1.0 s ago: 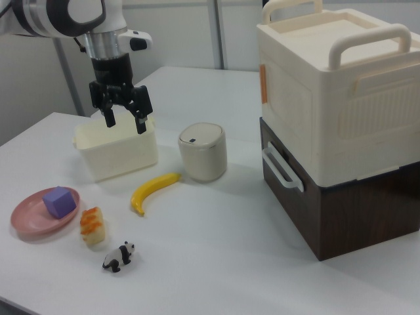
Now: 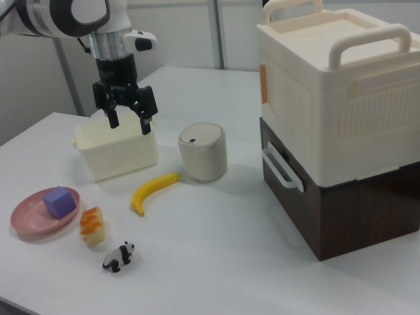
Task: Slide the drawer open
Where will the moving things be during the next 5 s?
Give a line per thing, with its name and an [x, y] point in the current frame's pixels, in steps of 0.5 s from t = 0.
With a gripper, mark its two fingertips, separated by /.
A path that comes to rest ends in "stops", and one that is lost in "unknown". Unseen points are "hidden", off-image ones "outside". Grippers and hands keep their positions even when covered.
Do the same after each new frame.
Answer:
gripper: [147, 134]/[118, 128] [166, 132]/[132, 131] [208, 140]/[173, 147] [236, 147]/[203, 160] [265, 158]/[234, 174] [285, 166]/[259, 183] [283, 170]/[264, 184] [279, 161]/[262, 174] [279, 162]/[262, 174] [279, 163]/[266, 173] [277, 166]/[273, 170]

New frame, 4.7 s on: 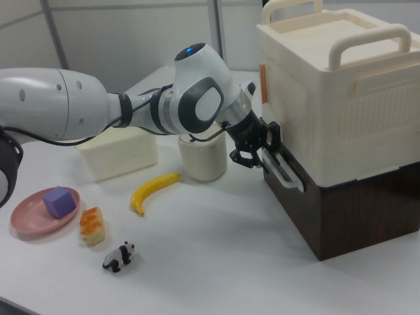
dark wooden drawer with white handle: [306, 167] [306, 167] [306, 167] [300, 169] [293, 171] [285, 174] [277, 176] stops
gripper: [280, 163]/[269, 171] [277, 167]/[273, 170] [276, 167]/[273, 170] [275, 167]/[271, 170] [259, 171]/[255, 174] [248, 174]/[244, 177] [239, 175]/[235, 178] [233, 159]/[208, 177] [196, 152]/[166, 163] [174, 139]/[144, 143] [155, 131]/[128, 127]

